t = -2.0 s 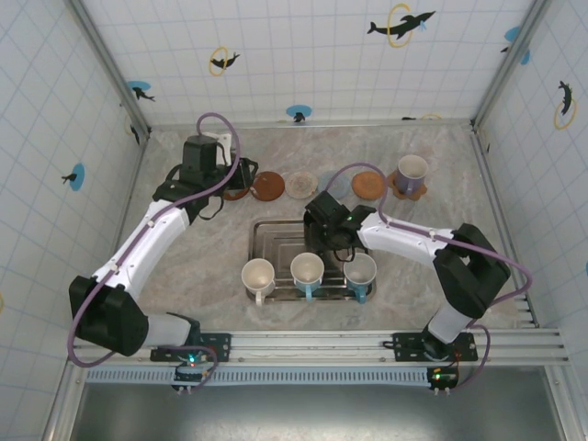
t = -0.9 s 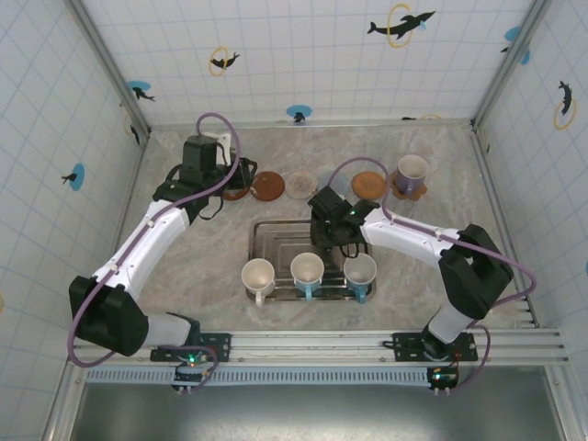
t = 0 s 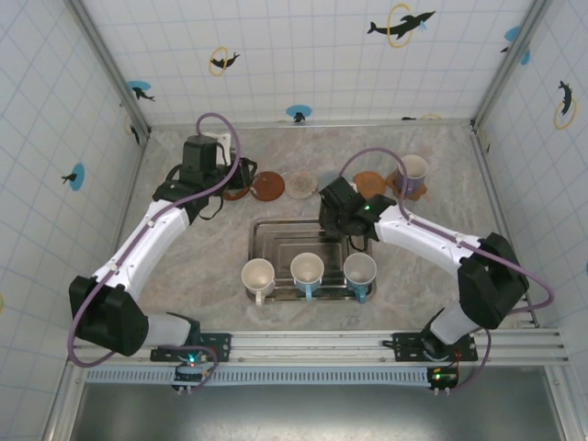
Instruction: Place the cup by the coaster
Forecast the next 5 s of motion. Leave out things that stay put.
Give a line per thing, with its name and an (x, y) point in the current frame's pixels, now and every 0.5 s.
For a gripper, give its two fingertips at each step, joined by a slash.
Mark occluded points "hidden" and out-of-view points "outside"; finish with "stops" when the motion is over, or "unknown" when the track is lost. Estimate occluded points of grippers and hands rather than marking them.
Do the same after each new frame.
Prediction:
black mug: (334, 213) (348, 199) (358, 186) (368, 172) (372, 166) (372, 164) (372, 164) (372, 166) stops
robot's right gripper: (334, 222)/(339, 222) (349, 210)/(354, 210) (363, 189)/(369, 189) (370, 181)/(375, 181) (370, 178)/(375, 178) (369, 172)/(374, 172) (371, 174)/(375, 174) (372, 177)/(377, 176) (372, 177)/(376, 177) stops

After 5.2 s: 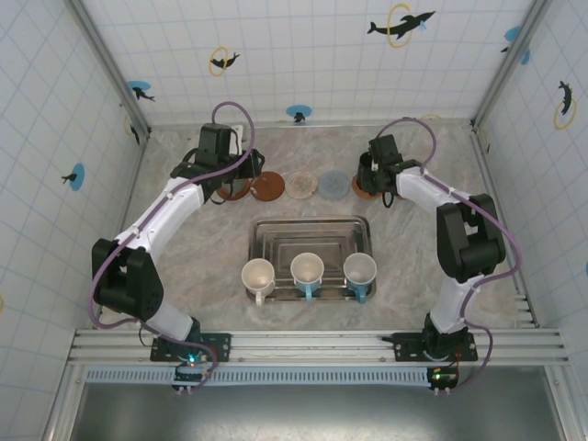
robot's left gripper: (248, 161)/(263, 160) (248, 161)/(263, 160) (248, 161)/(263, 160) (247, 160)/(263, 159) (243, 158)/(259, 157) (240, 165)/(257, 164) (239, 193)/(256, 192) (228, 237)/(244, 236) (237, 264)/(252, 266) (245, 288)/(260, 291) (248, 297)/(264, 299)
robot's right gripper: (371, 181)/(375, 181) (371, 183)/(376, 182) (371, 184)/(376, 184) (369, 183)/(380, 183) (369, 174)/(385, 174) (360, 172)/(378, 172) (335, 179)/(352, 179) (326, 183)/(343, 183) stops

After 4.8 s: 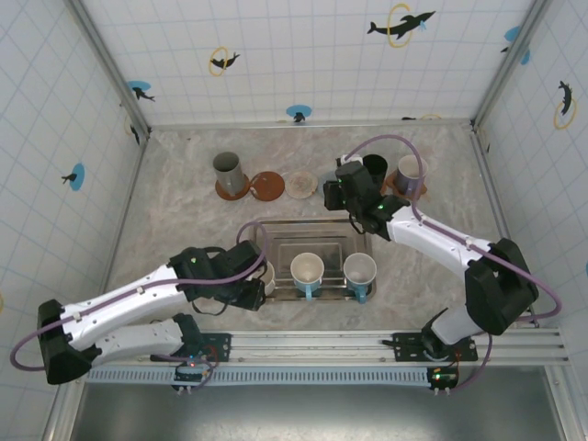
cream mug: (258, 278) (258, 278) (258, 278) (258, 277) (256, 274) (254, 270) (254, 267) (255, 263) (256, 255) (259, 233) (263, 210)
robot's left gripper: (248, 296)/(263, 300) (250, 297)/(264, 299) (252, 297)/(263, 297) (256, 296)/(260, 296) (255, 293)/(259, 293) (251, 287)/(255, 287) (251, 283)/(255, 284) (255, 278)/(259, 278) (257, 270)/(261, 270) (260, 257)/(263, 257) (262, 238)/(266, 238)
robot's right gripper: (325, 186)/(342, 186) (325, 187)/(342, 187) (325, 187)/(342, 186) (325, 188)/(342, 187) (324, 188)/(341, 187) (324, 188)/(341, 188) (324, 188)/(341, 188) (325, 189)/(342, 188) (327, 187)/(344, 187) (337, 185)/(354, 185) (344, 181)/(361, 183)

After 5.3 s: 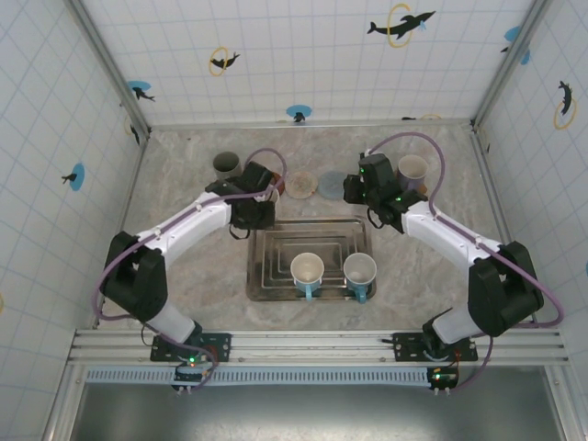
cream mug: (265, 197) (264, 176) (260, 168) (260, 170) (261, 172) stops
robot's left gripper: (263, 222)/(266, 222) (264, 196)/(267, 195) (259, 188)/(262, 187) (259, 188)/(262, 188) (261, 187)/(264, 187) (260, 190)/(263, 190) (259, 191)/(263, 191) (260, 189)/(264, 189) stops

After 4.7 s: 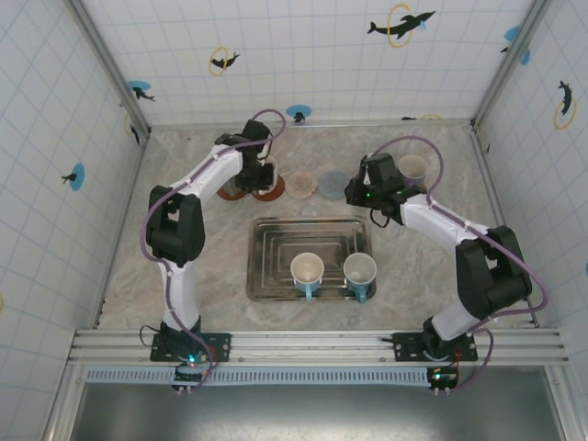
robot's left gripper: (259, 189)/(267, 188) (256, 186)/(267, 185) (251, 176)/(262, 175) (246, 141)/(259, 140) (245, 153)/(259, 152) (243, 169)/(256, 168) (243, 169)/(256, 169) (243, 170)/(257, 170) (244, 170)/(257, 170) (248, 173)/(261, 173) (250, 175)/(263, 175)
robot's right gripper: (346, 190)/(361, 193) (346, 190)/(361, 192) (346, 190)/(360, 192) (333, 190)/(349, 191) (329, 202)/(347, 201) (329, 220)/(347, 217) (339, 239)/(358, 235) (348, 268)/(366, 265) (353, 289)/(372, 285) (354, 293)/(372, 291) (354, 289)/(367, 288)

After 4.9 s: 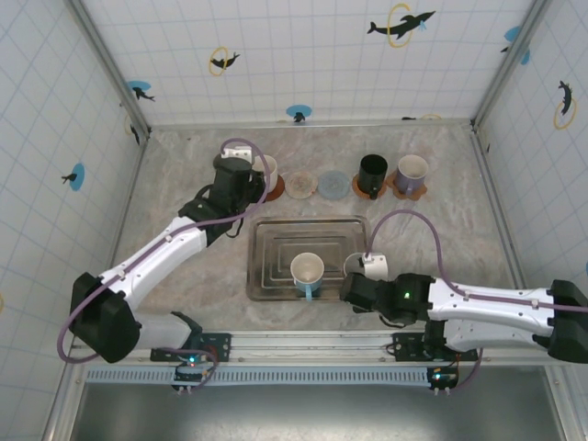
blue mug with white interior: (360, 274) (360, 274) (360, 273) (359, 270) (359, 259) (356, 239) (347, 213) (340, 188) (338, 172) stops
robot's right gripper: (355, 290)/(370, 289) (353, 291)/(364, 290) (357, 291)/(361, 291) (359, 291)/(363, 290) (356, 279)/(361, 278) (358, 258)/(363, 258) (349, 234)/(353, 233) (340, 212)/(344, 211) (339, 194)/(343, 193) (334, 186)/(338, 185) (335, 185)/(338, 184)

